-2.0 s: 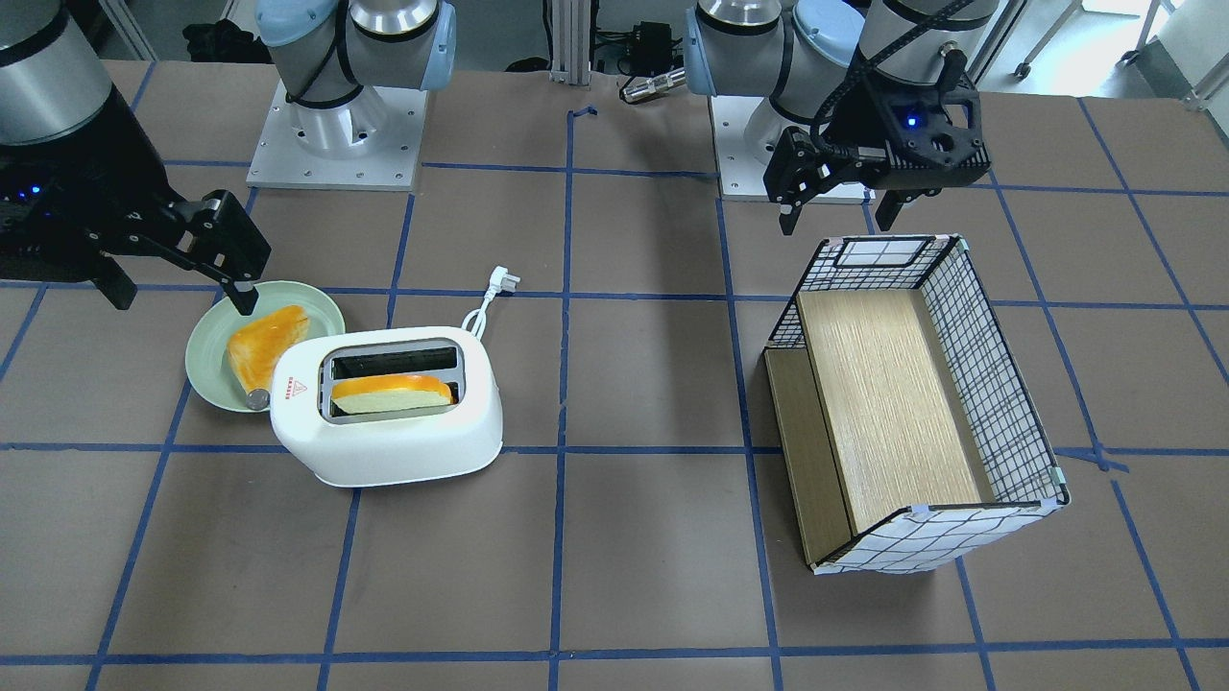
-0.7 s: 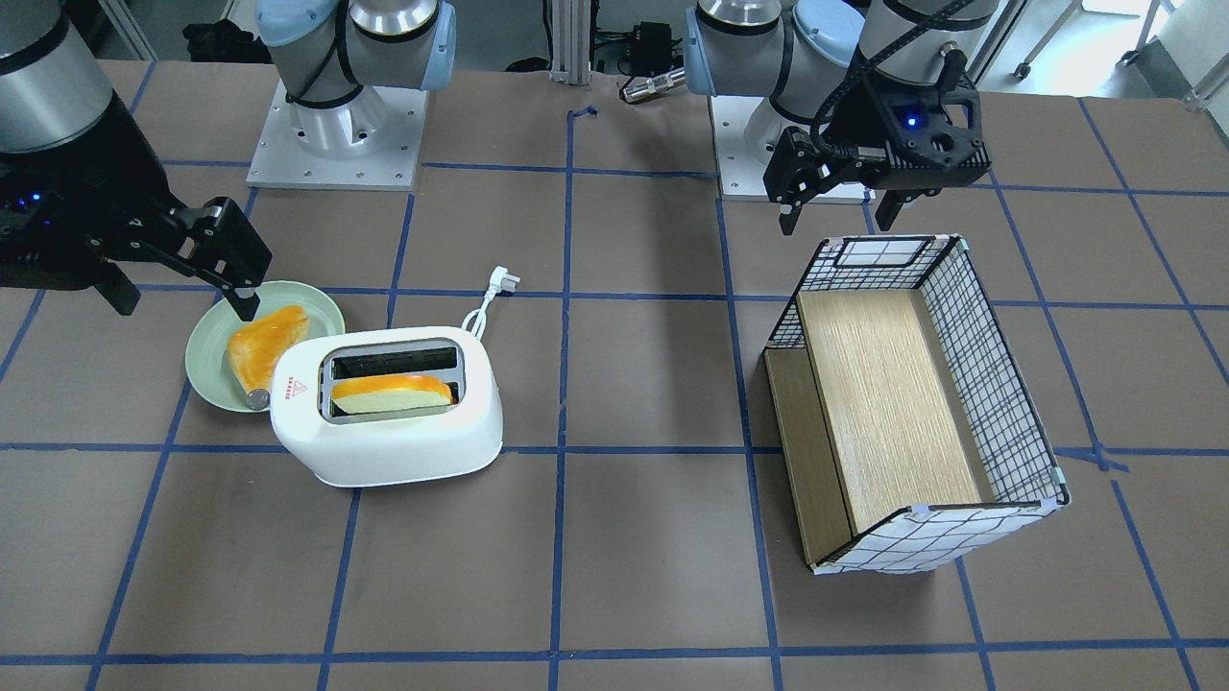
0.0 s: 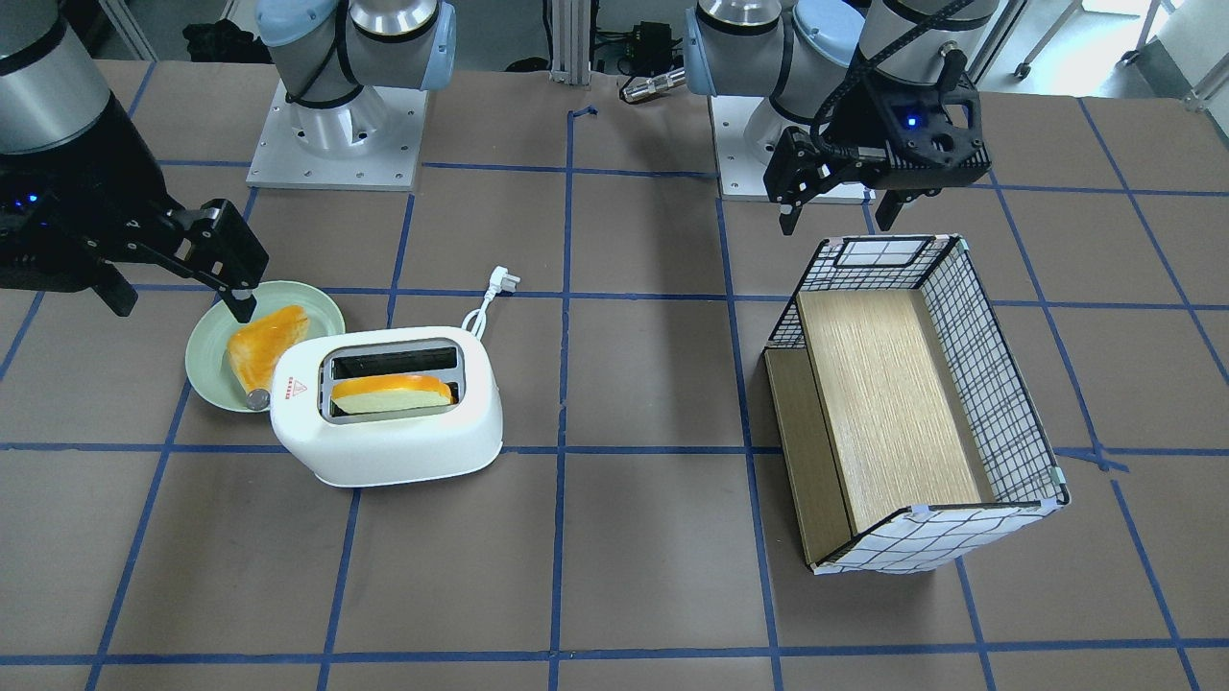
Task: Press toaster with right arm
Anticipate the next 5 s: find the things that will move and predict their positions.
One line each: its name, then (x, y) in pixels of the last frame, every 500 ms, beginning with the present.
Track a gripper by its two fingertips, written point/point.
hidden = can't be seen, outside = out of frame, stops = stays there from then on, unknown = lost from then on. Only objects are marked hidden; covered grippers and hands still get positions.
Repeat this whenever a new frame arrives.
robot's right gripper: (245, 313)/(134, 306) (236, 314)/(141, 308) (197, 313)/(186, 312) (189, 315)/(189, 315) (115, 324)/(115, 324) (140, 350)/(140, 350) (201, 386)/(201, 386) (233, 398)/(233, 398) (250, 403)/(250, 403) (258, 401)/(258, 401) (262, 404)/(262, 404)

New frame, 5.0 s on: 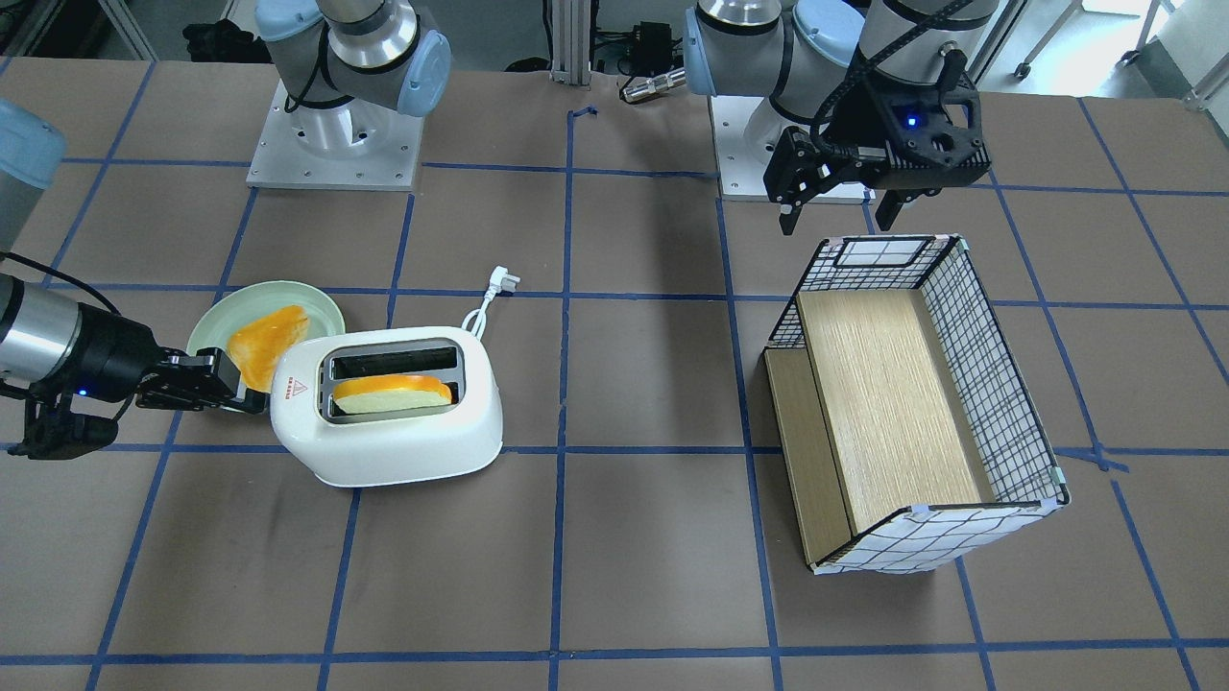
robot's right gripper: (263, 404)/(263, 404) (275, 414)/(275, 414) (285, 420)/(285, 420) (279, 422)/(279, 422) (265, 405)/(265, 405) (246, 384)/(245, 384) (193, 343)/(193, 343) (147, 276)/(147, 276) (215, 243)/(215, 243) (269, 248)/(267, 247) (282, 266)/(211, 259)

